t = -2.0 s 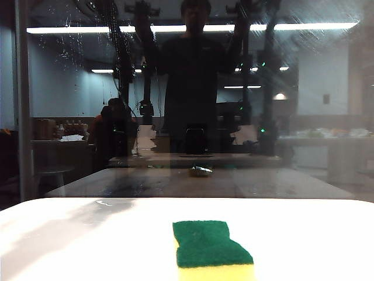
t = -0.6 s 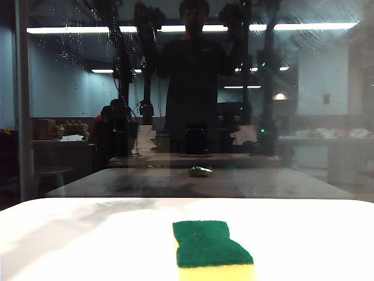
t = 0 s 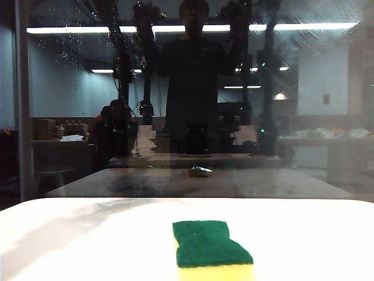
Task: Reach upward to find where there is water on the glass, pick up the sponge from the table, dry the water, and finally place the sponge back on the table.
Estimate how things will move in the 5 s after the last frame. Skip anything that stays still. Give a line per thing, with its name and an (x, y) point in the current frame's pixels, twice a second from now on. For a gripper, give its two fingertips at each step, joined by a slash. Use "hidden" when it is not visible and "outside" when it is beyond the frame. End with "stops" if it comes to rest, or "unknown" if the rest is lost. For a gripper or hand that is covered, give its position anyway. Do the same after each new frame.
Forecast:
robot's left gripper: outside outside outside outside outside outside outside (17, 82)/(30, 64) (26, 137)/(54, 99) (90, 188)/(128, 149) (121, 224)/(165, 187)

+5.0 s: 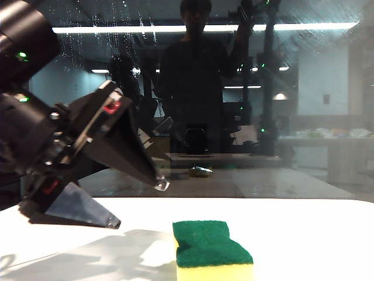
green and yellow sponge: (211, 253) (211, 253) (211, 253) (211, 253) (213, 254) (226, 250) (249, 217) (267, 108) (261, 18) hidden hidden
robot's left gripper: (120, 225)/(164, 187) (149, 220)/(195, 189) (162, 244)/(213, 217) (166, 246)/(218, 220) (182, 262)/(225, 243) (203, 261)/(212, 258) (232, 220)/(235, 218) (255, 103)/(258, 101) outside outside outside

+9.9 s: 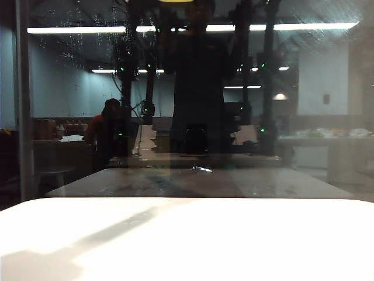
green and yellow sponge: (176, 0) hidden hidden hidden (174, 5) (158, 6) (134, 8) (82, 4) hidden hidden hidden
robot's left gripper: outside outside outside outside outside (171, 1)/(172, 1) outside outside outside outside outside

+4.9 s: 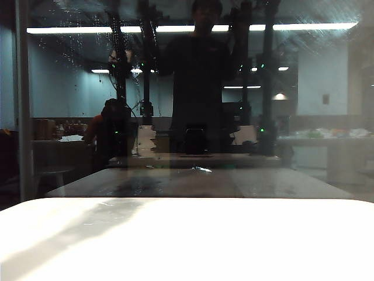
green and yellow sponge: hidden hidden hidden hidden hidden hidden (22, 42) (29, 125) (51, 174) (55, 227) (56, 253)
robot's left gripper: outside outside outside outside outside outside outside outside (34, 178)/(37, 175) (33, 216)/(49, 200) (40, 209)/(43, 206)

